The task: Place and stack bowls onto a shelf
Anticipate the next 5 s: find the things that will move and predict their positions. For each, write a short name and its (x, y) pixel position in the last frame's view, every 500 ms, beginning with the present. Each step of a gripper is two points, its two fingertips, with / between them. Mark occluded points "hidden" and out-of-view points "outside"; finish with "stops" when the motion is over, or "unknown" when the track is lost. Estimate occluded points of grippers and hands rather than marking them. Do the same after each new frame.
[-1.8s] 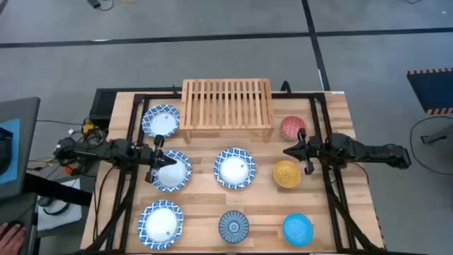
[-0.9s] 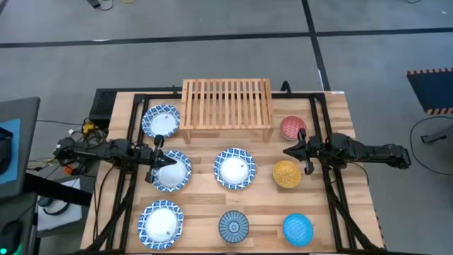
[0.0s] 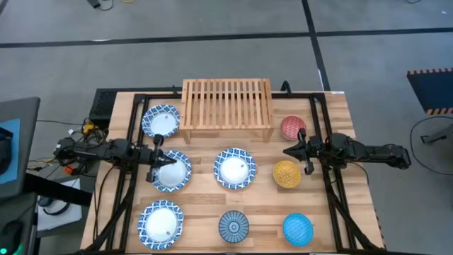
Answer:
robot's left gripper: (177, 162)/(177, 162) (178, 145)/(178, 145) (174, 135)/(174, 135) (181, 134)/(181, 134) (187, 133)/(189, 138) (183, 131)/(186, 137) (183, 131)/(186, 136) (181, 118)/(186, 121) (188, 117)/(194, 121) (190, 120)/(196, 124) (174, 143)/(181, 146)
robot's right gripper: (284, 152)/(283, 151) (284, 152)/(283, 151) (288, 143)/(288, 142) (290, 122)/(290, 122) (281, 119)/(281, 119) (290, 120)/(291, 120) (296, 120)/(301, 120) (291, 112)/(299, 112) (297, 117)/(306, 117) (299, 135)/(307, 135) (294, 140)/(302, 139)

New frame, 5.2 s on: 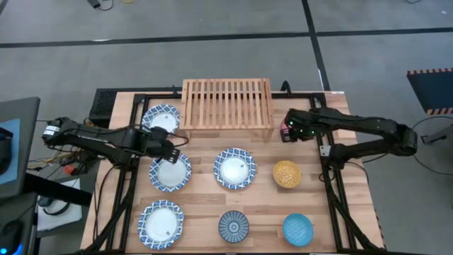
blue patterned paper bowl: (171, 171) (171, 171) (173, 171) (178, 172) (187, 162) (196, 124) (199, 99) (203, 99) stops
robot's left gripper: (165, 148)/(172, 151) (156, 157)/(162, 160) (158, 162)/(164, 165) (166, 162)/(166, 162) (177, 154)/(177, 154) (181, 112)/(181, 112) (185, 96)/(185, 96) (189, 94)/(190, 94) (182, 88)/(189, 89) (163, 74)/(173, 78) (163, 97)/(171, 103)
robot's right gripper: (290, 138)/(297, 137) (285, 122)/(292, 121) (285, 122)/(291, 121) (284, 121)/(291, 119) (283, 119)/(289, 117) (280, 114)/(286, 112) (280, 111)/(287, 109) (281, 112)/(287, 111) (280, 112)/(287, 110) (277, 111)/(283, 110) (262, 106)/(267, 104)

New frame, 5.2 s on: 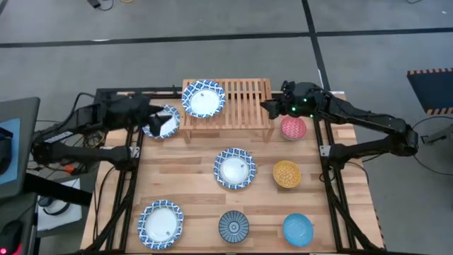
blue patterned paper bowl: (234, 169) (234, 169) (234, 169) (234, 169) (234, 169) (234, 169) (234, 169) (228, 157) (217, 136) (205, 106) (203, 95)
robot's left gripper: (165, 109)/(172, 117) (170, 124)/(178, 132) (170, 138)/(177, 145) (169, 141)/(176, 149) (182, 150)/(186, 158) (198, 149)/(203, 155) (200, 148)/(205, 155) (199, 149)/(204, 155) (198, 150)/(204, 156) (178, 116)/(183, 123) (171, 123)/(177, 128)
robot's right gripper: (260, 104)/(264, 102) (259, 110)/(263, 108) (265, 130)/(270, 129) (266, 147)/(271, 145) (248, 162)/(253, 160) (253, 162)/(259, 160) (251, 161)/(260, 157) (249, 166)/(256, 163) (242, 158)/(243, 158) (221, 97)/(222, 97) (216, 91)/(218, 90)

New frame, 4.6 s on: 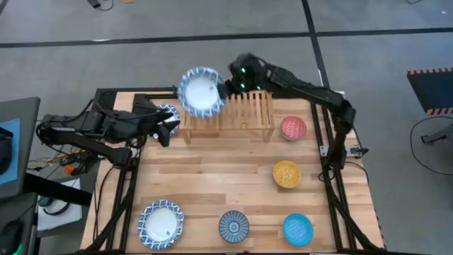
blue patterned paper bowl: (161, 225) (161, 225) (161, 225) (161, 225) (161, 225) (161, 225) (161, 225) (162, 223) (173, 204) (191, 141) (205, 92)
robot's left gripper: (174, 114)/(180, 121) (171, 124)/(177, 129) (170, 123)/(176, 128) (168, 132)/(174, 137) (156, 174)/(162, 180) (165, 178)/(169, 184) (165, 194)/(164, 202) (165, 203)/(164, 207) (173, 190)/(173, 190) (175, 91)/(175, 91) (190, 89)/(190, 89)
robot's right gripper: (218, 89)/(219, 88) (216, 90)/(218, 90) (220, 83)/(228, 81) (237, 95)/(244, 89) (259, 117)/(266, 111) (272, 152)/(279, 146) (267, 162)/(273, 157) (265, 163)/(271, 158) (269, 160)/(276, 156) (264, 144)/(270, 140) (263, 143)/(270, 139)

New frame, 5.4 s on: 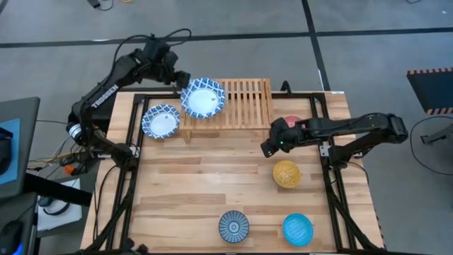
blue patterned paper bowl: (161, 121) (161, 121) (161, 121) (161, 121) (161, 121) (161, 121) (161, 121) (161, 121) (161, 121) (160, 117) (161, 106)
robot's left gripper: (181, 77)/(189, 80) (162, 70)/(171, 76) (159, 82)/(167, 87) (151, 117)/(159, 120) (156, 130)/(162, 135) (157, 134)/(164, 139) (149, 123)/(156, 123) (144, 114)/(151, 111) (144, 125)/(152, 123) (148, 124)/(150, 123) (148, 109)/(148, 109)
robot's right gripper: (265, 146)/(272, 142) (267, 147)/(274, 144) (265, 146)/(272, 142) (265, 143)/(272, 139) (260, 141)/(266, 138) (259, 146)/(266, 143) (259, 148)/(266, 144) (260, 143)/(266, 139) (263, 138)/(269, 134) (264, 134)/(270, 130) (260, 134)/(266, 130)

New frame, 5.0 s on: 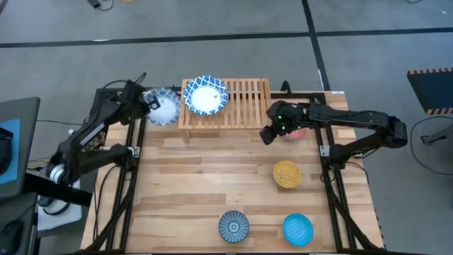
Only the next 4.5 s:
blue patterned paper bowl: (161, 106) (151, 79) (176, 80) (202, 82) (207, 84) (207, 91) (207, 94) stops
robot's left gripper: (148, 109)/(148, 109) (136, 80)/(136, 80) (169, 75)/(169, 75) (186, 77)/(186, 77) (189, 80)/(189, 80) (176, 90)/(183, 93) (172, 90)/(180, 94) (172, 98)/(181, 105) (187, 107)/(196, 114) (191, 108)/(199, 114)
robot's right gripper: (260, 134)/(266, 130) (244, 112)/(248, 107) (225, 95)/(230, 89) (219, 86)/(226, 79) (226, 77)/(228, 76) (224, 87)/(224, 87) (222, 82)/(229, 82) (270, 106)/(281, 101) (296, 129)/(307, 127) (298, 131)/(306, 132)

